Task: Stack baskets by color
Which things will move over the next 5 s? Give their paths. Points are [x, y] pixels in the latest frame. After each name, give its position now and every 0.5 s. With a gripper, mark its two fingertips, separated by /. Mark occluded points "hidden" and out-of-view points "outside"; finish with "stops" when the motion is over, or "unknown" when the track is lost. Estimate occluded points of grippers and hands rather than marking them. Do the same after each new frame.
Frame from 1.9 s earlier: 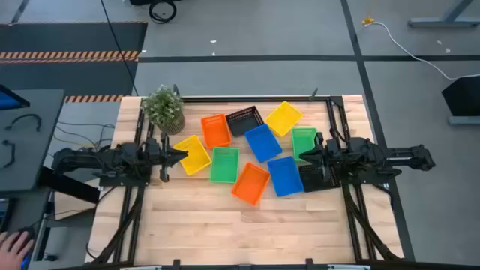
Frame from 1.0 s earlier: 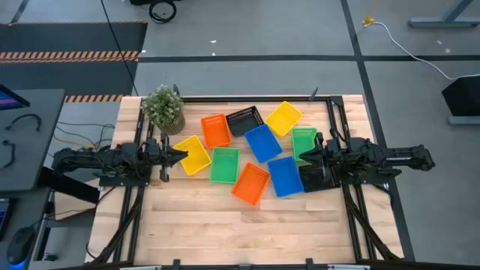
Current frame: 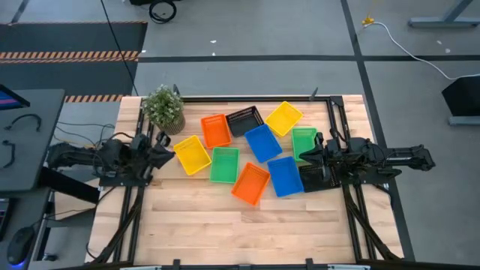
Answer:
green basket: [225, 165] [225, 165] [225, 165] [225, 165] [225, 166] [223, 168] [223, 170] [219, 174] [195, 194] [180, 204] [178, 201]
robot's left gripper: [176, 154]/[176, 155] [219, 167]/[219, 168] [226, 194]/[225, 196] [233, 182]/[233, 186] [224, 166]/[225, 178] [224, 174]/[224, 184] [224, 184]/[224, 192] [224, 190]/[224, 190] [195, 218]/[195, 218] [181, 221]/[181, 222] [167, 217]/[168, 224]

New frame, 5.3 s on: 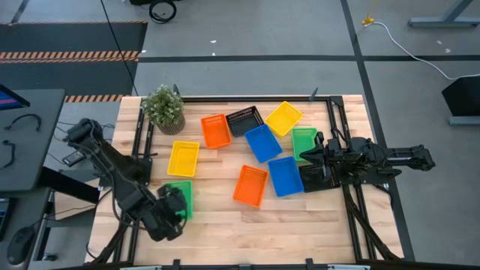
yellow basket: [184, 159] [184, 159] [184, 159] [183, 157] [181, 151] [181, 151] [181, 151] [190, 158] [210, 175] [217, 194] [214, 195]
robot's left gripper: [187, 210]/[189, 217] [208, 179]/[212, 184] [191, 170]/[193, 177] [188, 162]/[193, 170] [193, 163]/[193, 163] [193, 163]/[194, 166] [186, 161]/[190, 171] [187, 165]/[187, 166] [220, 180]/[220, 181] [225, 213]/[225, 213] [221, 208]/[221, 210]

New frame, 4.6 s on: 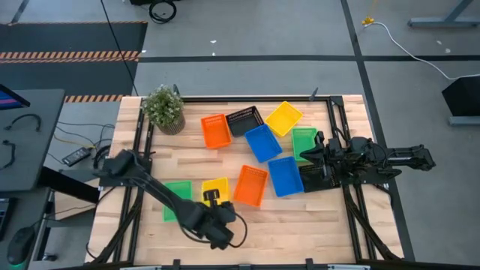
green basket: [178, 201] [178, 201] [178, 201] [178, 201] [176, 195] [174, 186] [173, 182] stops
yellow basket: [217, 197] [213, 194] [211, 193] [211, 193] [211, 193] [211, 193] [211, 193] [211, 193] [211, 190] [208, 182] [206, 179]
robot's left gripper: [225, 212]/[225, 214] [221, 207]/[221, 211] [196, 211]/[199, 223] [179, 219]/[182, 230] [180, 214]/[181, 221] [174, 204]/[174, 205] [172, 196]/[172, 203] [200, 206]/[200, 217] [213, 204]/[214, 214] [209, 198]/[209, 199] [205, 195]/[205, 199]

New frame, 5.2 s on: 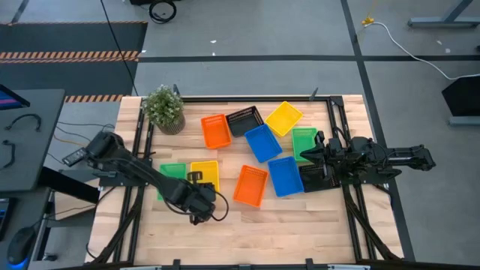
orange basket: [251, 186] [251, 186] [251, 186] [251, 185] [253, 183] [253, 183] [252, 183] [247, 179] [238, 174] [234, 174] [234, 175]
robot's left gripper: [204, 193]/[205, 200] [226, 191]/[228, 200] [250, 202]/[249, 211] [248, 202]/[246, 214] [246, 199]/[245, 204] [248, 200]/[248, 201] [247, 198]/[245, 209] [246, 196]/[245, 200] [237, 191]/[237, 192] [234, 191]/[234, 193] [234, 186]/[235, 194]
robot's right gripper: [300, 155]/[300, 153] [300, 155]/[300, 153] [300, 154]/[300, 153] [304, 150]/[304, 149] [307, 163]/[306, 162] [298, 173]/[298, 173] [297, 193]/[297, 192] [296, 217]/[296, 216] [296, 217]/[296, 216] [297, 215]/[297, 215] [295, 200]/[295, 199]

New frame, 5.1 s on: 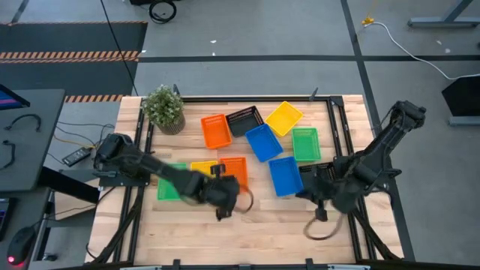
blue basket: [286, 176] [286, 176] [285, 176] [275, 188] [264, 182] [263, 171] stops
black basket: [319, 177] [319, 177] [319, 177] [319, 177] [319, 177] [319, 177] [319, 177] [319, 177] [314, 179] [302, 186] [298, 184]
green basket: [306, 144] [306, 144] [306, 144] [306, 144] [306, 144] [306, 144] [306, 144] [306, 144] [303, 142] [295, 137] [293, 136]
yellow basket: [283, 119] [283, 119] [283, 119] [283, 119] [284, 118] [285, 116] [285, 116] [285, 116] [281, 113] [273, 103] [275, 105]
blue basket: [263, 143] [263, 143] [263, 143] [263, 143] [263, 140] [263, 134] [263, 133] stops
robot's left gripper: [232, 187]/[233, 195] [232, 202]/[234, 208] [227, 198]/[229, 204] [216, 201]/[218, 208] [215, 203]/[217, 210] [215, 203]/[217, 210] [215, 203]/[217, 210] [215, 199]/[217, 206] stops
robot's right gripper: [296, 196]/[296, 196] [291, 201]/[290, 194] [286, 198]/[286, 193] [272, 214]/[272, 213] [262, 198]/[262, 198] [259, 188]/[259, 185] [268, 198]/[266, 190] [301, 187]/[304, 180] [300, 184]/[306, 177] [301, 199]/[301, 198] [301, 204]/[301, 203]

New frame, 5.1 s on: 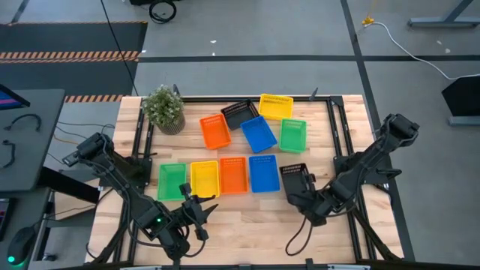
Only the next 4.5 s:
green basket: [293, 136] [293, 136] [293, 136] [293, 136] [293, 135] [291, 134] [283, 174] [272, 234] [263, 234] [259, 234]
robot's left gripper: [216, 197]/[218, 204] [216, 197]/[218, 204] [216, 197]/[218, 204] [217, 193]/[220, 200] [218, 196]/[220, 202] [217, 196]/[220, 202] [218, 197]/[221, 203] [229, 232]/[230, 240] [240, 249]/[241, 257] [262, 259]/[262, 267]
robot's right gripper: [301, 202]/[301, 201] [298, 195]/[297, 193] [299, 196]/[299, 189] [291, 166]/[292, 158] [289, 152]/[290, 146] [291, 144]/[291, 143] [283, 181]/[283, 180] [282, 253]/[282, 252] [262, 256]/[261, 247] outside

